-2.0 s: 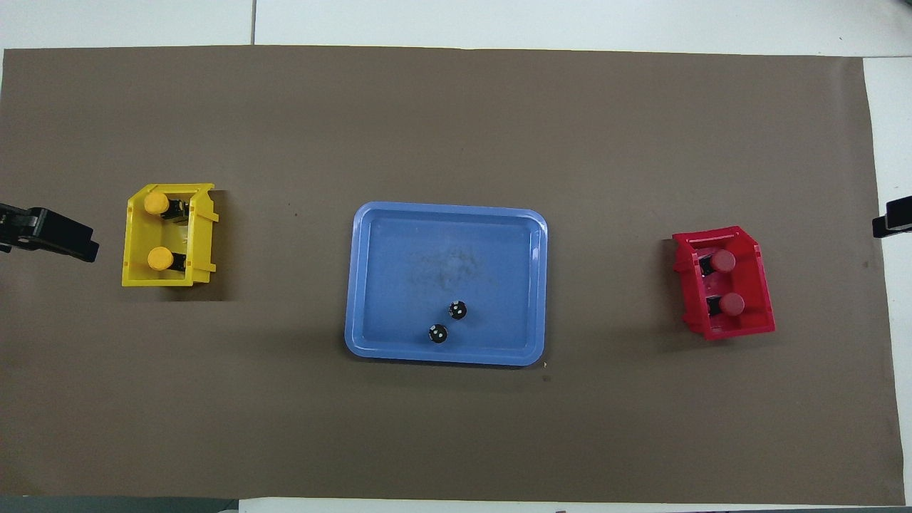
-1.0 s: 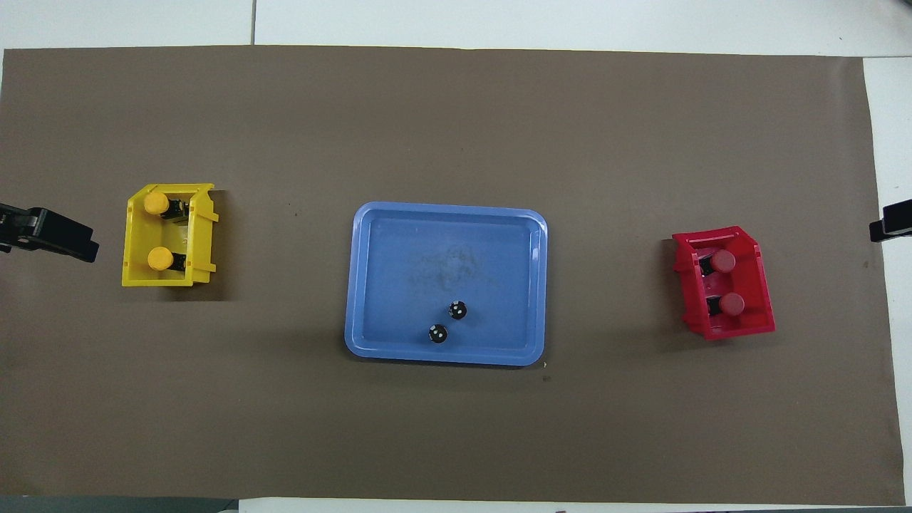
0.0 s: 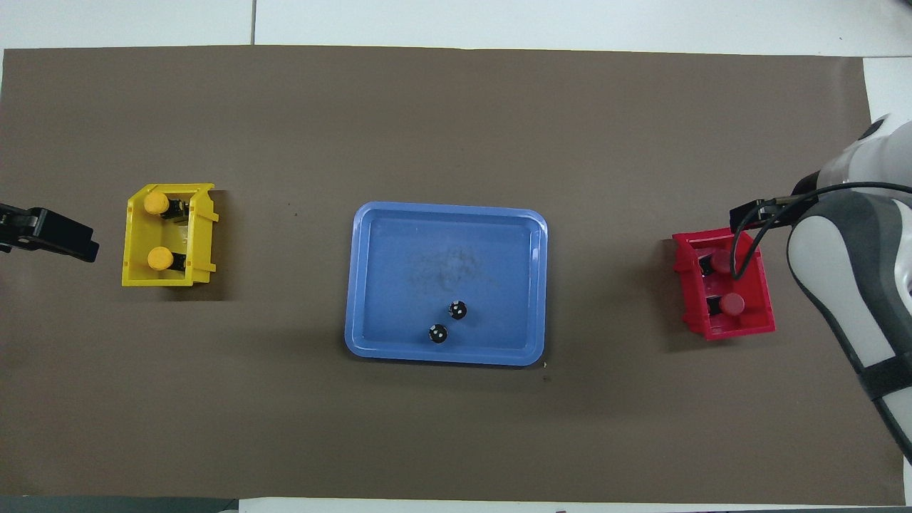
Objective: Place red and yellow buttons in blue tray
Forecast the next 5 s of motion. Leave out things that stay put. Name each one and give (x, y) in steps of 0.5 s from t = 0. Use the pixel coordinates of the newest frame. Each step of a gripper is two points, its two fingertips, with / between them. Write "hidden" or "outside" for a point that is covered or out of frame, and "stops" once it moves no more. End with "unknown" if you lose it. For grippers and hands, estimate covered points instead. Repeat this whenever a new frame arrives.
red push button: (718, 262) (718, 262) (718, 262) (718, 262) (718, 262) (722, 256) (731, 242) hidden hidden hidden hidden
robot's left gripper: (86, 251)/(6, 243) (86, 251)/(6, 243) (86, 251)/(6, 243) (86, 251)/(6, 243) (86, 251)/(6, 243) (114, 252)/(35, 240) (132, 230)/(65, 228) (138, 207)/(95, 210) (164, 199)/(124, 203) (174, 196)/(135, 200) (170, 199)/(145, 201)
robot's right gripper: (791, 221)/(735, 224) (760, 243)/(717, 246) (742, 253)/(702, 257) (742, 257)/(703, 262) (740, 261)/(708, 265) (733, 263)/(710, 266) (744, 216)/(717, 220) (543, 227)/(517, 227) (472, 257)/(448, 256) (471, 255)/(448, 253) (492, 239)/(454, 235)

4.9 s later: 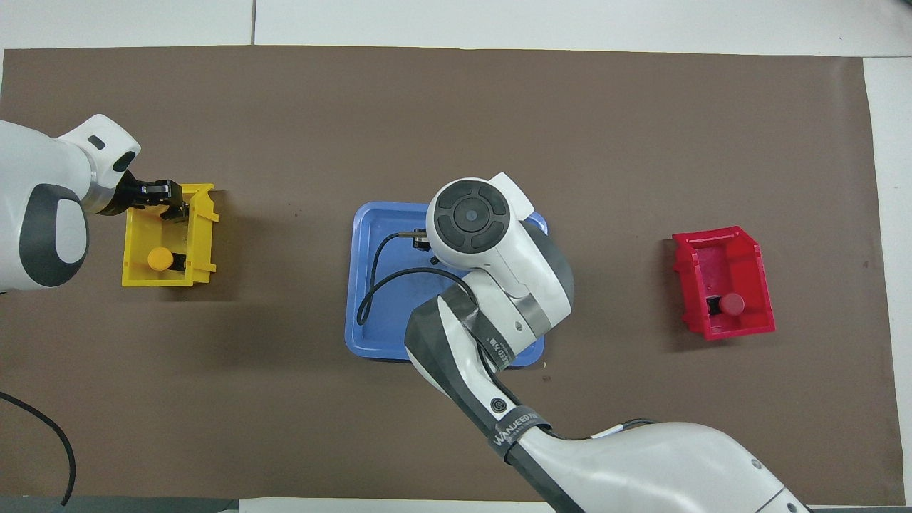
red push button: (727, 304) hidden (727, 304) (727, 304) (727, 304) (727, 304) (727, 304) (727, 304) (714, 281) hidden hidden
yellow push button: (164, 205) (134, 194) (291, 224) (381, 253) (411, 262) stops
robot's left gripper: (174, 198)/(140, 201) (140, 189)/(114, 192) (306, 202)/(281, 209) (398, 251)/(375, 258) (418, 252)/(397, 260) (426, 254)/(400, 264) (392, 243)/(340, 266) (231, 232)/(171, 252) (142, 239)/(86, 240) (164, 249)/(116, 248) (176, 252)/(132, 252)
robot's right gripper: (481, 249)/(443, 245) (657, 210)/(613, 210) (789, 277)/(748, 283) (761, 289)/(725, 295) (756, 289)/(721, 294) (749, 297)/(715, 302) (748, 300)/(716, 307) (741, 303)/(719, 308) (754, 280)/(730, 286) (636, 242)/(608, 244) (554, 246)/(529, 245)

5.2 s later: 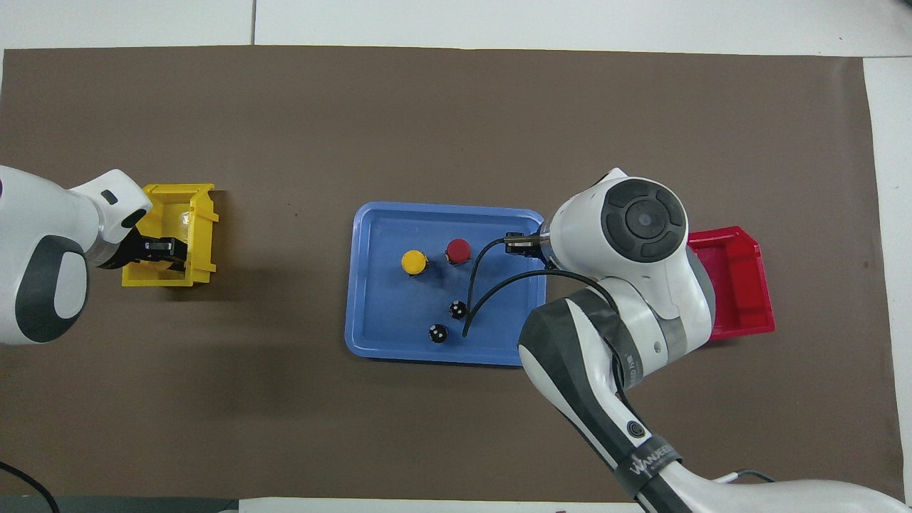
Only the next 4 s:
yellow push button: (165, 259) (168, 259) (252, 238) (332, 249) (372, 262) stops
robot's left gripper: (177, 254)/(135, 254) (170, 254)/(146, 255) (201, 214)/(173, 218) (358, 246)/(335, 253) (378, 255)/(356, 262) (386, 255)/(352, 265) (361, 256)/(304, 269) (219, 237)/(150, 242) (96, 232)/(22, 235)
robot's right gripper: (552, 248)/(528, 248) (527, 258)/(504, 257) (523, 259)/(500, 259) (524, 260)/(495, 259) (581, 227)/(524, 221) (700, 205)/(636, 196) (856, 216)/(786, 208) outside/(855, 233) outside/(858, 231)

